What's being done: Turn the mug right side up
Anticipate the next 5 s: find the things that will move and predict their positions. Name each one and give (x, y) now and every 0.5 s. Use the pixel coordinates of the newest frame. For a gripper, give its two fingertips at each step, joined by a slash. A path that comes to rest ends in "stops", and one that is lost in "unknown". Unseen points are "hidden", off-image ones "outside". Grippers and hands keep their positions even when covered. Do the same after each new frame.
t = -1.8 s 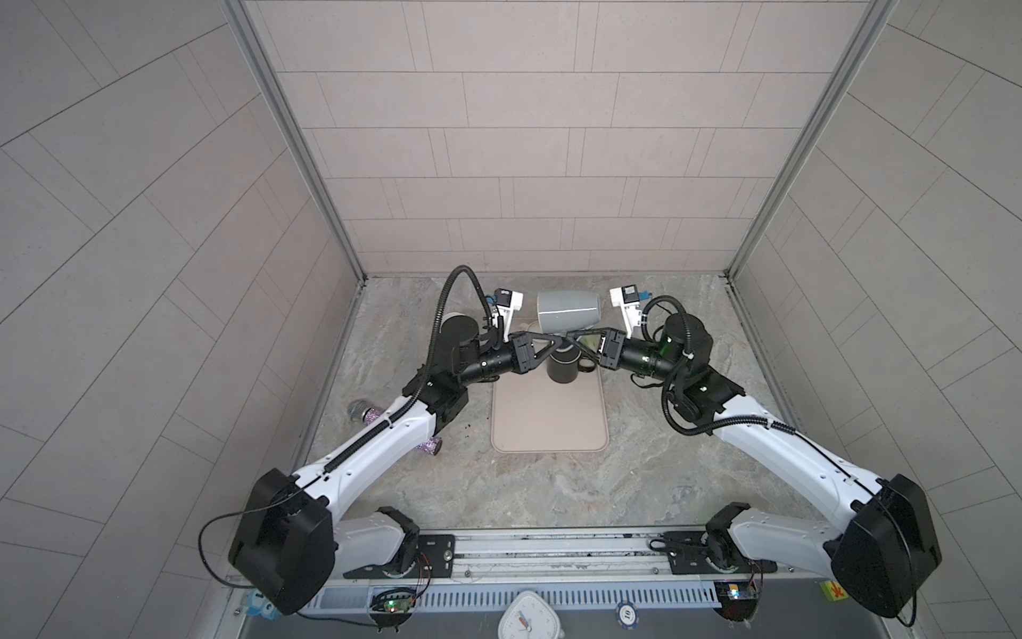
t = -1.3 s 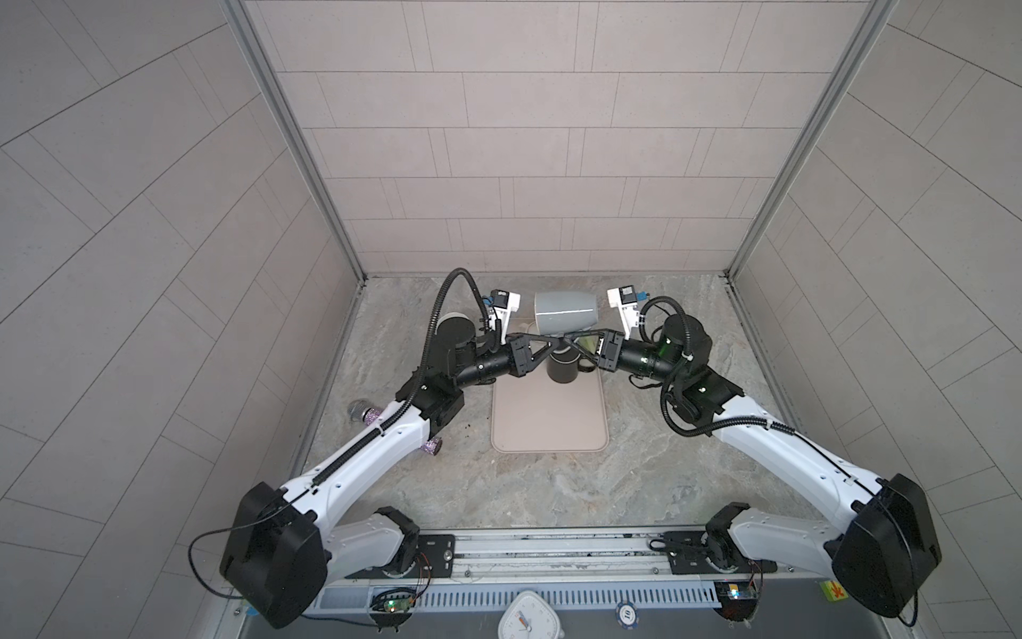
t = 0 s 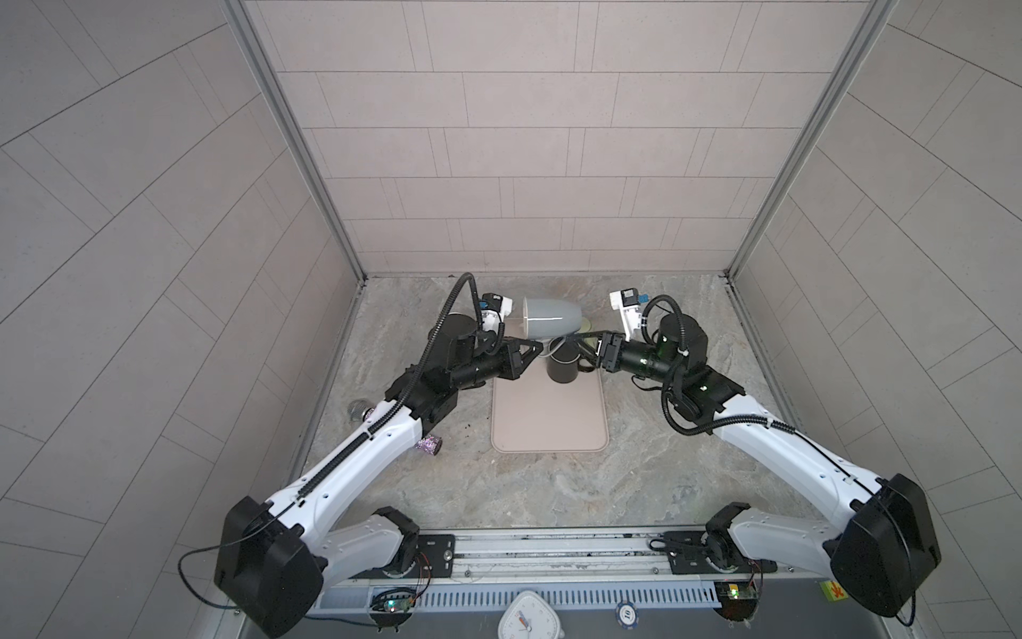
grey mug: (552, 319) (532, 326) (515, 326) (486, 326) (440, 331) (399, 331) hidden hidden hidden hidden hidden
left gripper: (543, 345)/(541, 345) (522, 350)/(520, 348) (506, 351)/(502, 350) (476, 351)/(472, 349) (434, 354)/(431, 353) (401, 351)/(397, 349) (400, 342)/(396, 340) (401, 342)/(398, 340) (403, 344)/(400, 342) (407, 345)/(404, 344) (413, 345)/(408, 345)
right gripper: (567, 337)/(575, 334) (583, 349)/(593, 346) (609, 367)/(621, 364) (628, 390)/(641, 387) (636, 407)/(648, 404) (636, 413)/(649, 410) (637, 416)/(650, 413) stops

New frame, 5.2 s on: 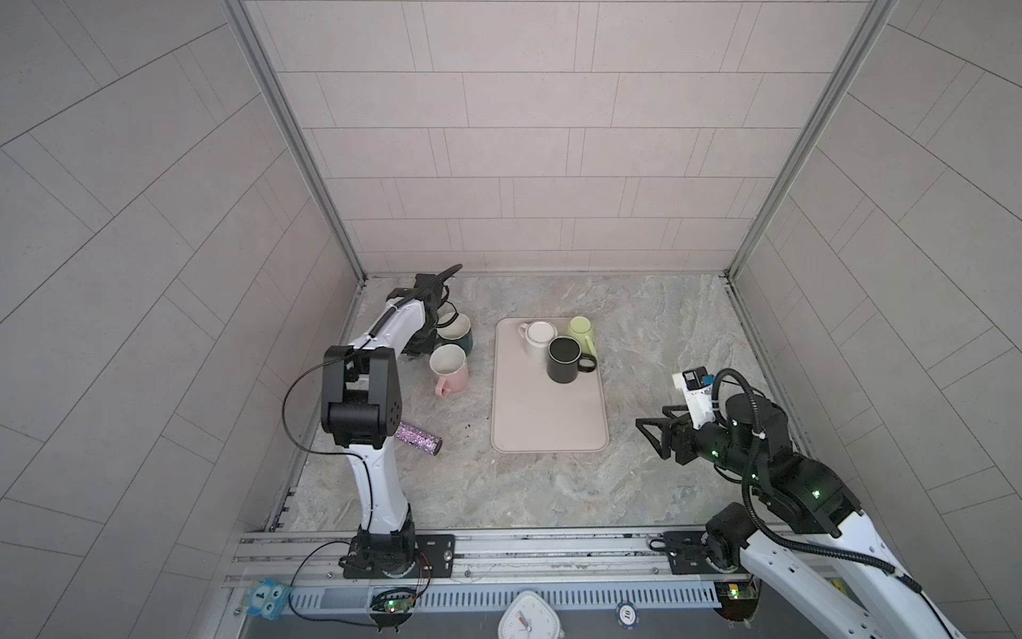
black mug: (564, 359) (564, 359) (564, 359) (564, 359) (564, 359) (564, 359) (564, 359) (564, 359) (555, 360) (548, 361) (542, 361)
left gripper: (415, 345)/(410, 345) (419, 343)/(406, 345) (422, 342)/(403, 342) (424, 336)/(404, 336) (426, 325)/(404, 325) (440, 350)/(420, 348) (464, 363)/(446, 362) (477, 368)/(459, 367) stops
right gripper: (636, 422)/(648, 419) (634, 422)/(647, 419) (633, 422)/(646, 418) (632, 421)/(644, 416) (622, 415)/(635, 408) (582, 368)/(594, 358) (576, 358)/(586, 348) (573, 362)/(581, 349) (563, 368)/(570, 357) (556, 371)/(562, 360) (550, 371)/(557, 361)

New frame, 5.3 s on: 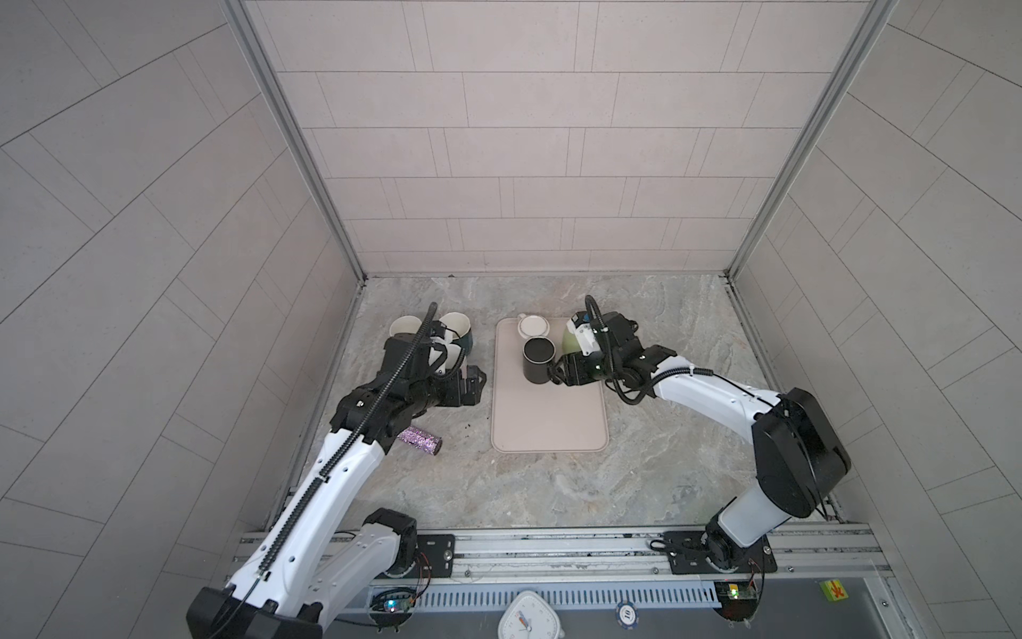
left gripper: (485, 371)/(468, 367) (492, 373)/(475, 369) (500, 368)/(484, 365) (537, 374)/(521, 368) (556, 378)/(538, 371) (560, 379)/(541, 372) (560, 376)/(542, 371) (556, 377)/(541, 372) (549, 379)/(537, 374) stops
right gripper: (548, 371)/(554, 361) (542, 379)/(549, 369) (542, 394)/(549, 384) (594, 386)/(605, 382) (615, 412)/(627, 407) (623, 420)/(636, 417) (629, 425)/(641, 422) stops

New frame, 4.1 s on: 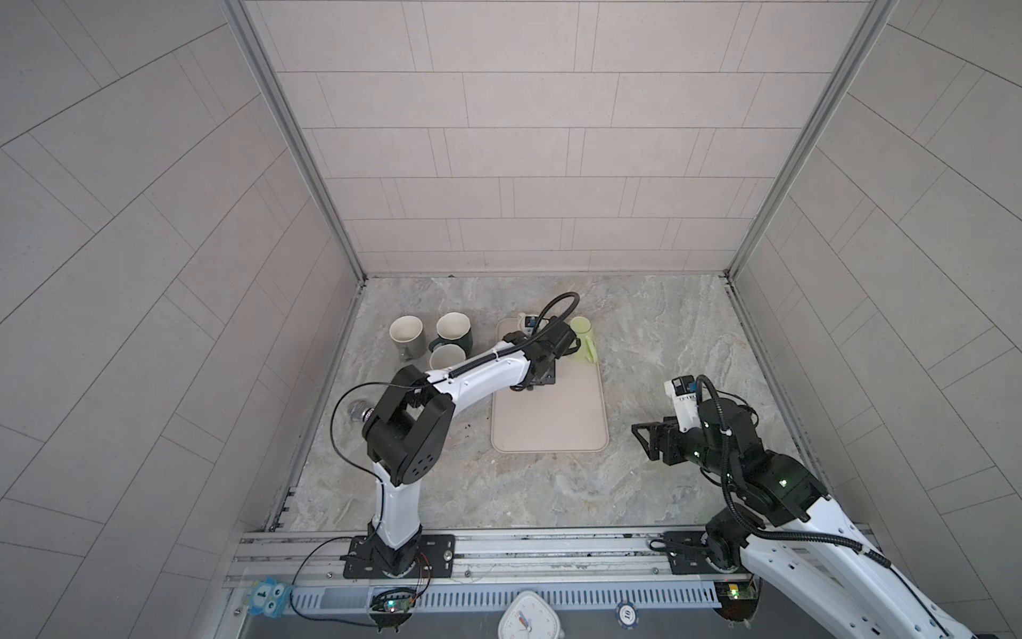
black mug: hidden hidden hidden hidden (533, 364) (538, 358) (547, 347) (559, 338) (574, 333) (582, 332) (587, 328)
left gripper: (549, 379)/(537, 374) (545, 378)/(537, 375) (540, 377)/(537, 375) (539, 377)/(535, 375) (533, 377)/(530, 375) (534, 373)/(531, 372) (540, 366)/(537, 364) (549, 358)/(545, 357) (562, 353)/(558, 351) (570, 351)/(567, 350) (576, 348)/(572, 346)
right gripper: (631, 427)/(644, 423) (631, 427)/(644, 423) (631, 427)/(644, 423) (630, 428)/(642, 423) (622, 428)/(634, 423) (608, 421)/(620, 417) (595, 403)/(605, 399) (585, 384)/(595, 381) (580, 372)/(589, 370) (581, 364)/(589, 361) (585, 359)/(592, 356)

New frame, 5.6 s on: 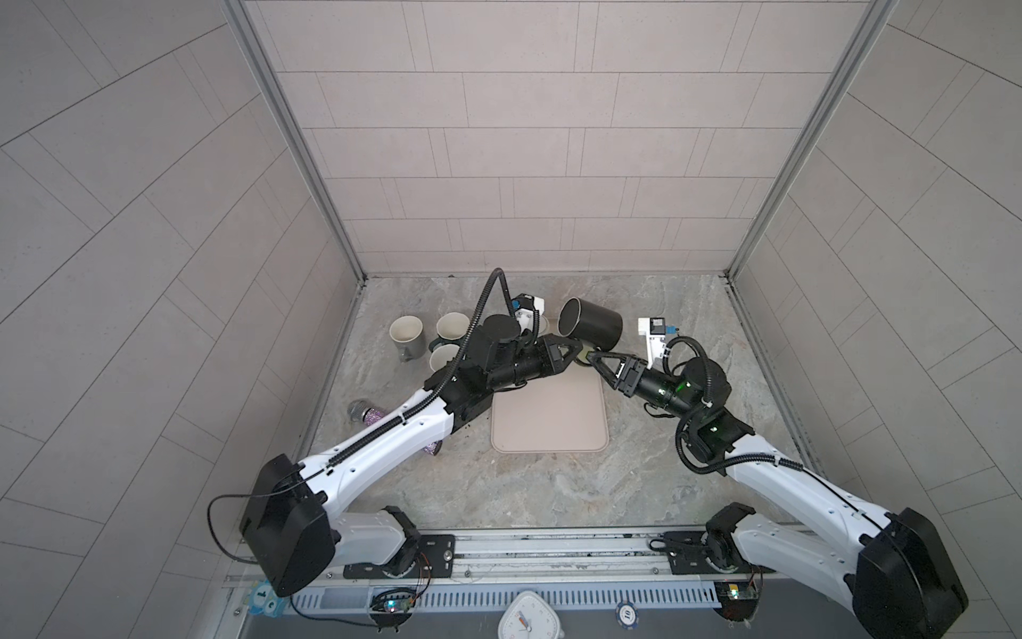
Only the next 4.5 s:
black mug: (591, 326) (592, 326) (596, 321) (596, 320) (595, 319) (592, 319) (589, 320) (587, 322) (585, 343) (587, 382)
right gripper: (589, 355)/(594, 353) (591, 355)/(594, 353) (596, 350)/(597, 348) (596, 350)/(597, 348) (596, 349)/(597, 348) (597, 347)/(598, 346) (597, 347)/(600, 345) (596, 348)/(602, 346) (597, 359)/(607, 356) (600, 371)/(611, 367)

